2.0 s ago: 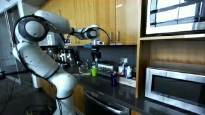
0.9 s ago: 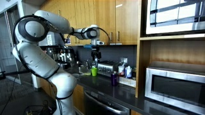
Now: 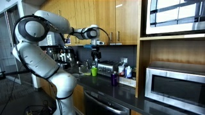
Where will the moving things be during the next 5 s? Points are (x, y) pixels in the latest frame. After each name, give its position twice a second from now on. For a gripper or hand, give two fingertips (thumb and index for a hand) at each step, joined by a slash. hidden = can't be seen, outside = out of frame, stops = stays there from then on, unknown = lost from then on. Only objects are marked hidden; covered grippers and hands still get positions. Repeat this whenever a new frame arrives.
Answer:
gripper: (99, 63)/(94, 61) (99, 63)/(94, 61) (98, 63)/(94, 61) (96, 63)/(91, 61) (93, 63)/(89, 61) (92, 63)/(89, 61) (93, 64)/(90, 61) (94, 66)/(92, 62) (96, 67)/(94, 63) (97, 66)/(97, 62) (99, 66)/(99, 62)

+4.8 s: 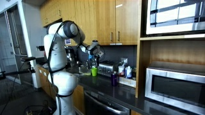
human hand on the right: outside outside outside outside (5, 47)/(8, 47) (19, 48)/(22, 49) (24, 56)/(26, 57) (25, 56)/(27, 58) stops
gripper: (98, 66)/(98, 62) (100, 66)/(101, 62) (102, 67)/(102, 63) (103, 67)/(103, 65) (104, 65)/(104, 65) (104, 66)/(104, 66) (105, 67)/(105, 67) (105, 68)/(105, 68) (105, 69)/(105, 69) stops

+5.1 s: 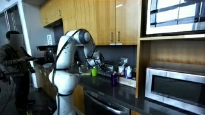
human hand on the right: (26, 57)/(28, 59) (25, 60)/(26, 61) (27, 61)/(29, 63) (31, 62)/(33, 64) (54, 56)/(56, 57) (78, 57)/(81, 59) (73, 64)/(75, 65) (79, 60)/(82, 62) (79, 64)/(81, 66) (76, 67)/(78, 69) (76, 67)/(78, 69)

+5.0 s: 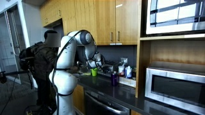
black toaster lever: (105, 73) (105, 73) (105, 73) (105, 73) (105, 73) (105, 73) (105, 73) (105, 70) (105, 68) stops
human hand on the right: (76, 67)/(78, 69) (74, 65)/(76, 67) (67, 62)/(69, 64) (59, 59)/(61, 61) outside outside (24, 60)/(26, 61) (25, 57)/(27, 57) (25, 54)/(27, 55) outside outside
gripper: (105, 73)/(105, 73) (105, 73)/(105, 73) (105, 73)/(105, 73) (105, 74)/(105, 74) (105, 73)/(105, 73) (105, 73)/(105, 73) (104, 73)/(104, 73) (101, 75)/(101, 75) (100, 75)/(100, 75) (97, 72)/(97, 72) (97, 68)/(97, 68)

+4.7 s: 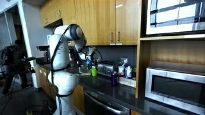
human hand on the left: (4, 83)/(3, 86) (6, 83)/(4, 86) (9, 81)/(8, 84) (14, 79)/(12, 81) (16, 78)/(14, 81) (17, 77)/(15, 80) stops
gripper: (97, 70)/(97, 70) (96, 67)/(96, 66) (96, 65)/(96, 65) (97, 65)/(97, 65) (99, 66)/(99, 66) (102, 65)/(102, 65) (102, 66)/(102, 66) stops

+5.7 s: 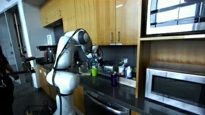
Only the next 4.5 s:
black toaster lever: (102, 67) (102, 67) (102, 68) (102, 69) stops
gripper: (103, 68)/(103, 68) (103, 68)/(103, 68) (103, 69)/(103, 69) (103, 70)/(103, 70) (103, 71)/(103, 71) (103, 72)/(103, 72) (103, 72)/(103, 72) (103, 72)/(103, 72) (103, 72)/(103, 71) (103, 70)/(103, 70)

